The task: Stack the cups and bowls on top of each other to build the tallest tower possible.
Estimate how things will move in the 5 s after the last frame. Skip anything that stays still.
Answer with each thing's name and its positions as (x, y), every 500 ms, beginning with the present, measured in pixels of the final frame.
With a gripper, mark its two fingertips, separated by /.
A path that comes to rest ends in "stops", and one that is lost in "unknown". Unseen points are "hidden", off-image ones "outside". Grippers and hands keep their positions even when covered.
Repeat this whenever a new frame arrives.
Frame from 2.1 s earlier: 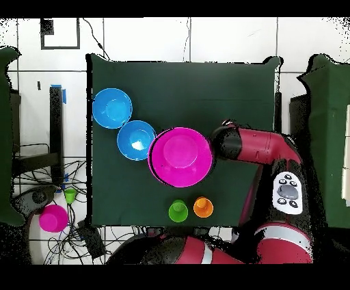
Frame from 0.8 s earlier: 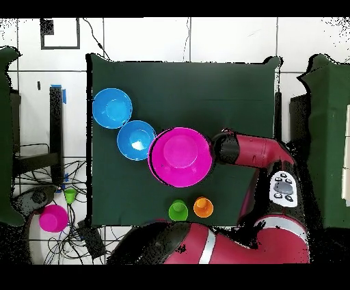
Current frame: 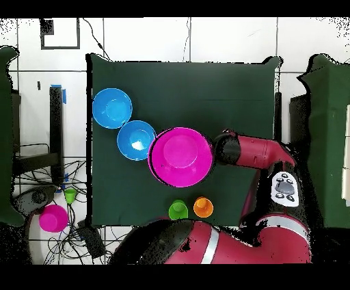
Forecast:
light orange cup: hidden (246, 146) (246, 146) (246, 146) (248, 147) hidden hidden hidden hidden hidden (228, 151)
gripper: (234, 136)/(242, 142) (231, 139)/(239, 145) (230, 140)/(239, 146) (233, 142)/(241, 148) (239, 145)/(239, 145) (239, 141)/(239, 141) (247, 130)/(247, 130) (252, 122)/(252, 122) (249, 128)/(249, 128) (237, 141)/(237, 141) (223, 138)/(223, 138)

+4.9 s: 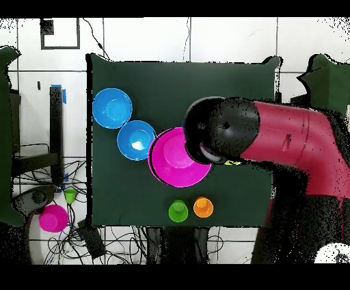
light orange cup: (232, 153) (214, 146) hidden hidden hidden hidden hidden hidden (198, 138) (195, 145) (194, 148)
gripper: (226, 139)/(226, 139) (212, 132)/(212, 132) (202, 131)/(202, 131) (201, 121)/(201, 121) (200, 114)/(200, 114) (200, 117)/(200, 117) (197, 119)/(197, 119) (195, 122)/(195, 122) (190, 130)/(190, 130) (187, 138)/(187, 138) (187, 141)/(187, 141)

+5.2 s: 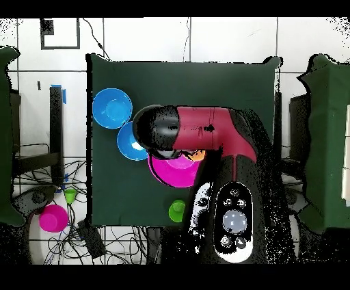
light orange cup: (194, 149) (191, 143) (186, 143) (182, 143) (183, 145) (185, 144) (185, 143) (185, 143) stops
gripper: (188, 141)/(188, 141) (183, 134)/(183, 134) (173, 131)/(173, 131) (173, 135)/(173, 135) (176, 139)/(176, 139) (179, 136)/(179, 136) (179, 135)/(179, 135) (177, 134)/(177, 134) stops

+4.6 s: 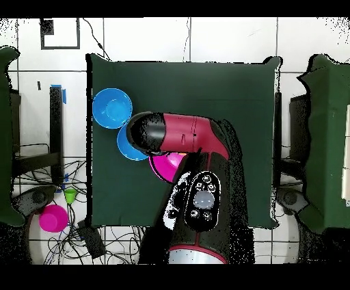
gripper: (176, 136)/(176, 136) (175, 135)/(177, 137) (171, 133)/(181, 139) (173, 133)/(183, 140) (174, 130)/(184, 137) (172, 131)/(182, 139) (169, 129)/(179, 137) (153, 127)/(163, 134) (133, 131)/(144, 139) (124, 133)/(133, 142) (122, 134)/(129, 144)

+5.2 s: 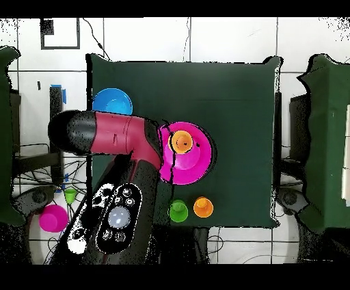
blue bowl: hidden hidden (137, 141) (137, 141) (137, 141) (137, 141) (139, 138) hidden hidden (144, 133) (144, 133)
gripper: (122, 133)/(129, 144) (125, 132)/(130, 142) (136, 126)/(140, 136) (140, 127)/(145, 137) (144, 131)/(148, 141) (148, 130)/(152, 139) (151, 125)/(154, 135) (153, 121)/(156, 130) (152, 117)/(155, 126) (143, 125)/(147, 135) (124, 136)/(128, 146)

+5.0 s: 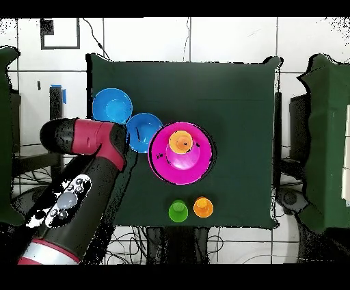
gripper: (125, 136)/(129, 146) (121, 136)/(125, 146) (129, 136)/(131, 146) (130, 138)/(132, 149) (130, 139)/(132, 149) (132, 134)/(134, 145) (136, 133)/(137, 144) (142, 133)/(143, 144) (146, 135)/(147, 145) (147, 141)/(147, 141) (146, 138)/(146, 141)

